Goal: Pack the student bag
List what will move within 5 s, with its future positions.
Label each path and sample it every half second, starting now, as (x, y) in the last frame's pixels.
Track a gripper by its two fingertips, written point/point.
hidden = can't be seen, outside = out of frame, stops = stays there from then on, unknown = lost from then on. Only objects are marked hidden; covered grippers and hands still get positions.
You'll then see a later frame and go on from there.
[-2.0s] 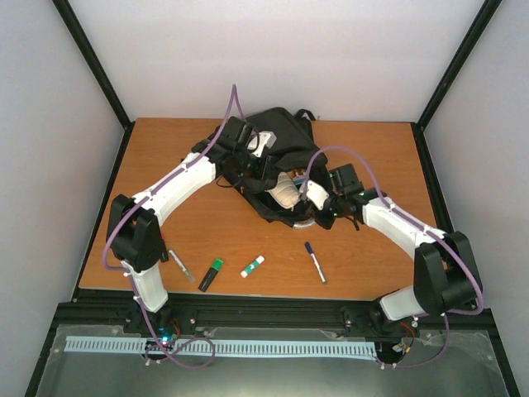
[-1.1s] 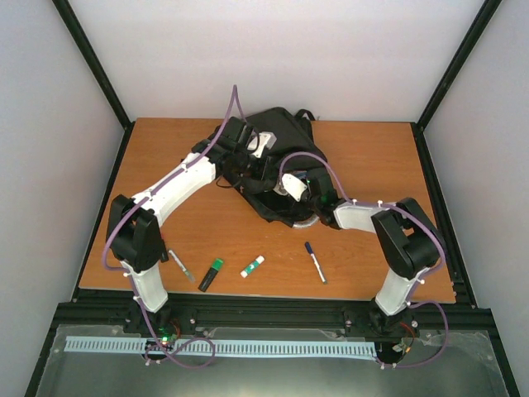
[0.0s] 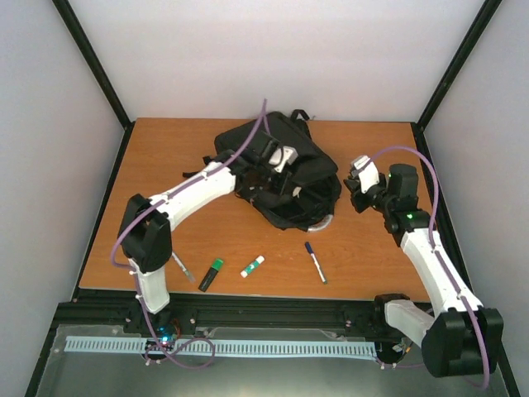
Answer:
robot's left gripper: (292, 188)/(292, 188) (295, 192)/(309, 199) (242, 205)/(269, 217) (222, 204)/(252, 207) (245, 222)/(258, 228) (249, 217)/(260, 224) (254, 217)/(262, 223) (257, 215)/(257, 215) (257, 218)/(257, 218) (273, 229)/(273, 229) (281, 231)/(281, 231)
robot's right gripper: (346, 181)/(349, 179) (336, 165)/(348, 158) (301, 179)/(313, 167) (301, 170)/(321, 151) (294, 190)/(304, 182) (295, 195)/(305, 188) stops

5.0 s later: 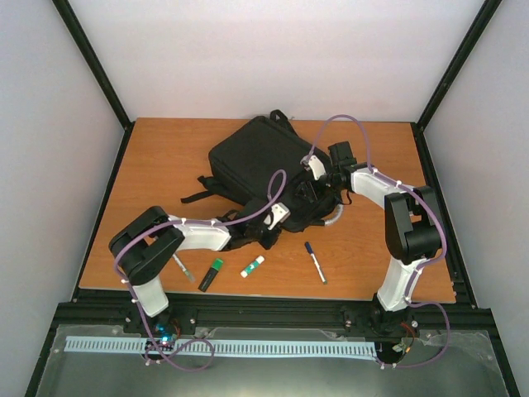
black backpack: (274, 172) (266, 175) (267, 175) (267, 175) (267, 175) (267, 175) (267, 174) (266, 174) stops
robot's left gripper: (281, 231)/(281, 231) (303, 237)/(303, 237) (307, 235)/(312, 241) (289, 212)/(301, 223) (267, 211)/(285, 220) (260, 214)/(279, 220) (257, 214)/(275, 221) (253, 218)/(272, 224) (251, 215)/(270, 221) (249, 215)/(268, 221) (246, 217)/(265, 222)
robot's right gripper: (294, 195)/(302, 190) (295, 194)/(304, 189) (297, 193)/(306, 188) (327, 184)/(339, 175) (319, 232)/(328, 221) (305, 236)/(314, 226) (303, 230)/(311, 223) (303, 226)/(307, 223) (304, 227)/(309, 221) (298, 228)/(304, 222) (294, 233)/(298, 229)

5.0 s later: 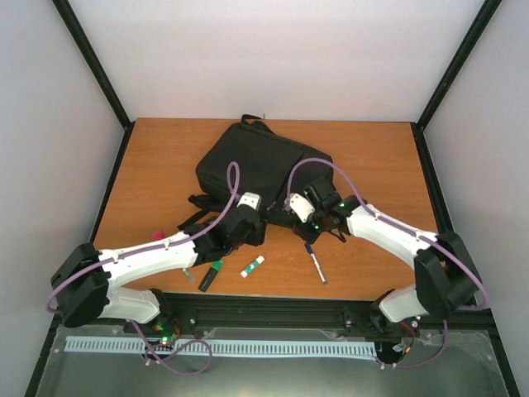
robot's left gripper: (247, 217)/(266, 222) (241, 216)/(261, 221) (240, 218)/(259, 223) (240, 218)/(264, 221) (251, 226)/(272, 220) (224, 173)/(252, 158) (223, 142)/(254, 127) (217, 141)/(250, 129) (230, 179)/(264, 178) (224, 189)/(254, 184) (243, 206)/(262, 201)
robot's right gripper: (295, 232)/(298, 228) (292, 233)/(299, 226) (292, 227)/(295, 224) (294, 221)/(294, 221) (295, 227)/(296, 225) (298, 212)/(303, 207) (302, 210)/(308, 205) (301, 211)/(308, 205) (301, 219)/(308, 211) (299, 225)/(305, 218) (297, 234)/(301, 230)

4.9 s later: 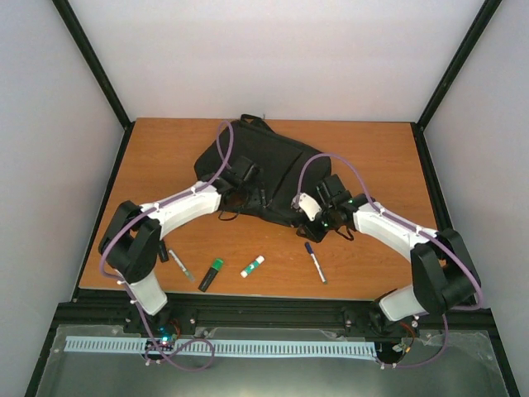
robot's left gripper: (241, 201)/(263, 196) (256, 213)/(274, 203) (272, 208)/(272, 208) (274, 204)/(274, 204) (275, 204)/(275, 204) (275, 204)/(275, 204) (274, 206)/(274, 206) (258, 219)/(258, 219) (226, 205)/(242, 200) (224, 228)/(241, 218) (242, 234)/(257, 224)
robot's right gripper: (298, 233)/(302, 228) (295, 239)/(300, 233) (294, 228)/(301, 222) (299, 218)/(306, 213) (300, 219)/(304, 216) (303, 213)/(304, 213) (317, 213)/(318, 213) (331, 222)/(331, 222) (299, 231)/(299, 231) (281, 231)/(282, 231) (294, 233)/(299, 227)

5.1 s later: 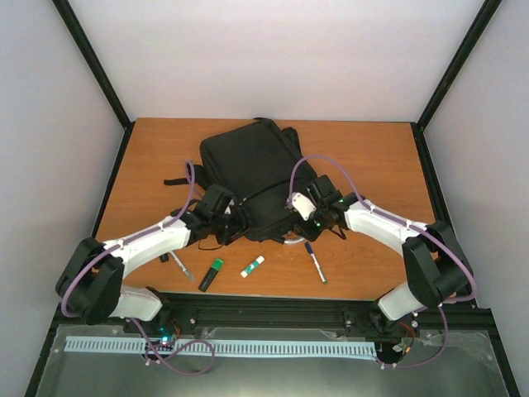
robot's left gripper: (244, 234)/(257, 224) (254, 227)/(254, 227) (256, 222)/(256, 222) (257, 219)/(257, 219) (257, 219)/(257, 219) (257, 219)/(257, 219) (257, 219)/(257, 219) (257, 220)/(257, 220) (254, 225)/(254, 225) (234, 227)/(234, 227) (206, 213)/(220, 204)
robot's right gripper: (295, 233)/(300, 227) (292, 238)/(298, 231) (290, 231)/(297, 224) (294, 223)/(295, 221) (296, 225)/(300, 220) (298, 221)/(300, 219) (300, 220)/(303, 217) (301, 220)/(301, 220) (313, 222)/(313, 222) (325, 217)/(325, 217) (290, 233)/(290, 233)

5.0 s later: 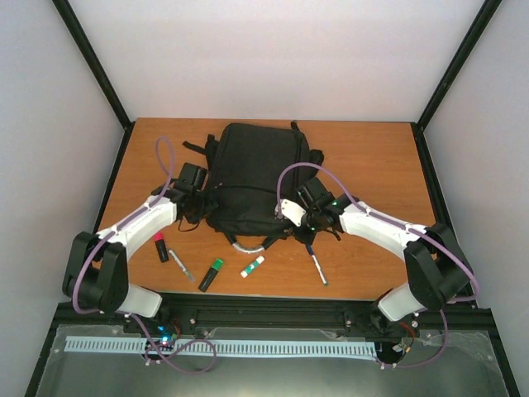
black backpack: (258, 181) (257, 181) (257, 181) (257, 181) (256, 182) (255, 182) (255, 182) (256, 182) (266, 180) (271, 178) (272, 178)
robot's left gripper: (205, 212)/(220, 204) (217, 224)/(232, 212) (250, 226)/(264, 218) (261, 222)/(261, 222) (255, 222)/(255, 222) (250, 225)/(259, 221) (205, 201)/(234, 191) (196, 217)/(223, 207) (228, 222)/(253, 217) (233, 213)/(260, 213) (223, 215)/(251, 215)
robot's right gripper: (290, 233)/(290, 233) (283, 234)/(283, 234) (282, 234)/(282, 234) (282, 233)/(282, 233) (299, 216)/(300, 216) (302, 206)/(304, 204) (307, 199)/(319, 186) (309, 237)/(326, 213) (310, 240)/(325, 215) (329, 227)/(348, 201) (320, 259)/(324, 240)

